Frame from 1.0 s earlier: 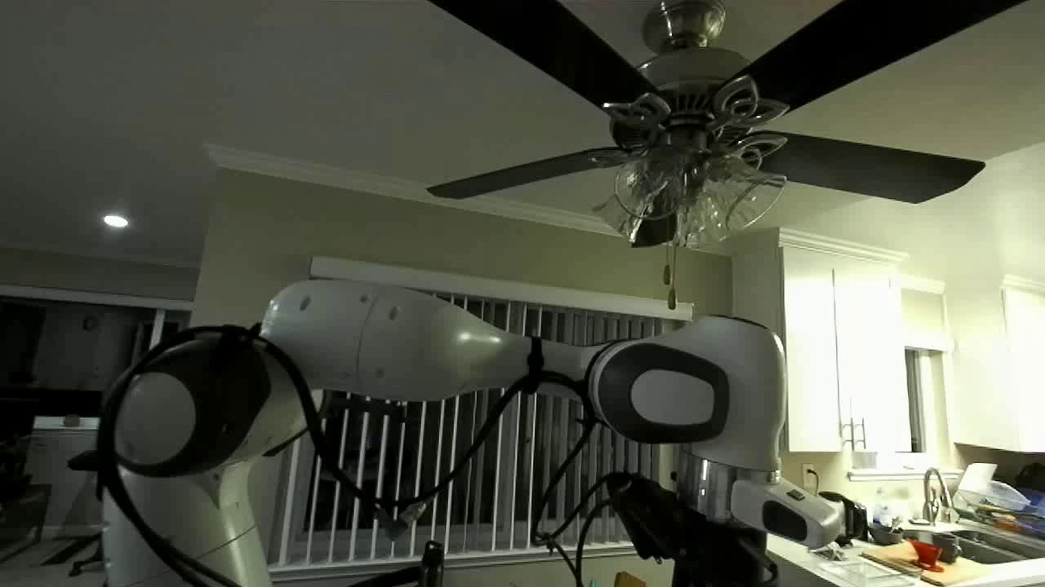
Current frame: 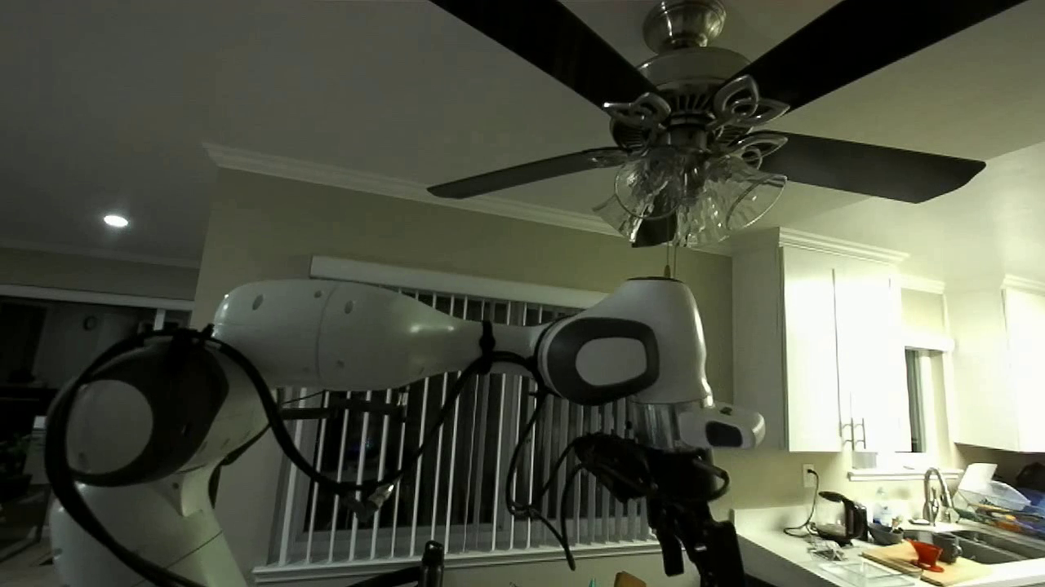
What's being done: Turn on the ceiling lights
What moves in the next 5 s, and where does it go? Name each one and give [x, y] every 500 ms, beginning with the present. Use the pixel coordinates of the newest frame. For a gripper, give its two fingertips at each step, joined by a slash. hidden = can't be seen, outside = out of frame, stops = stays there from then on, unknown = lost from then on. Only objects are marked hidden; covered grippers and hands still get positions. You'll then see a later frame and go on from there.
gripper: outside/[678, 579] [681, 507]/[642, 481] [655, 422]/[618, 404] [654, 419]/[617, 401] [654, 419]/[617, 401] [649, 396]/[613, 383] [645, 347]/[609, 342] [659, 317]/[623, 322] [684, 295]/[648, 306] [698, 285]/[665, 298] [699, 293]/[683, 300]

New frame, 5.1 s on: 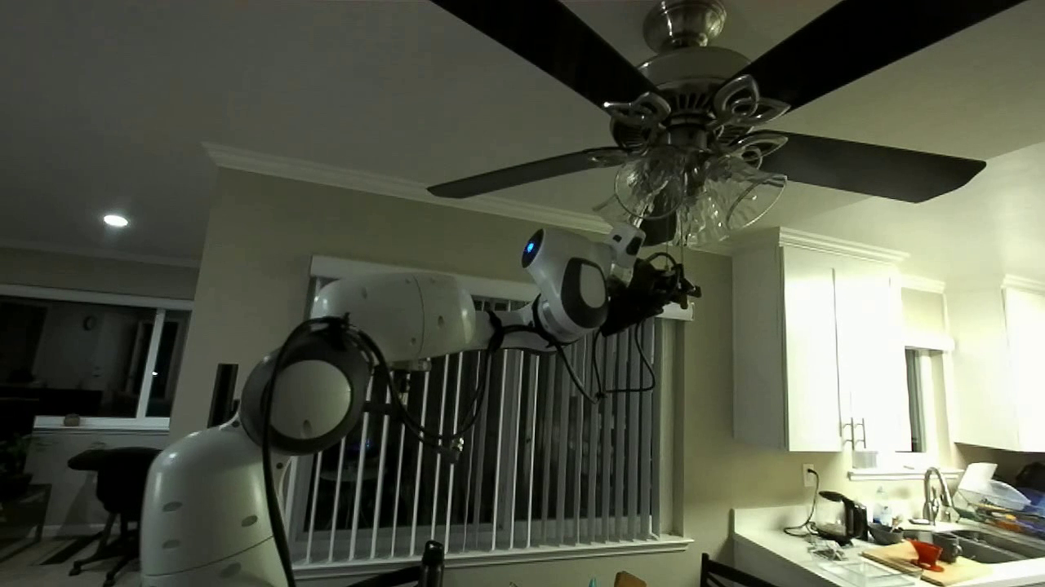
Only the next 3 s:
gripper: [699, 294]/[684, 300] [699, 296]/[692, 299] [704, 301]/[697, 305] [704, 317]/[689, 325] [715, 332]/[682, 346] stops

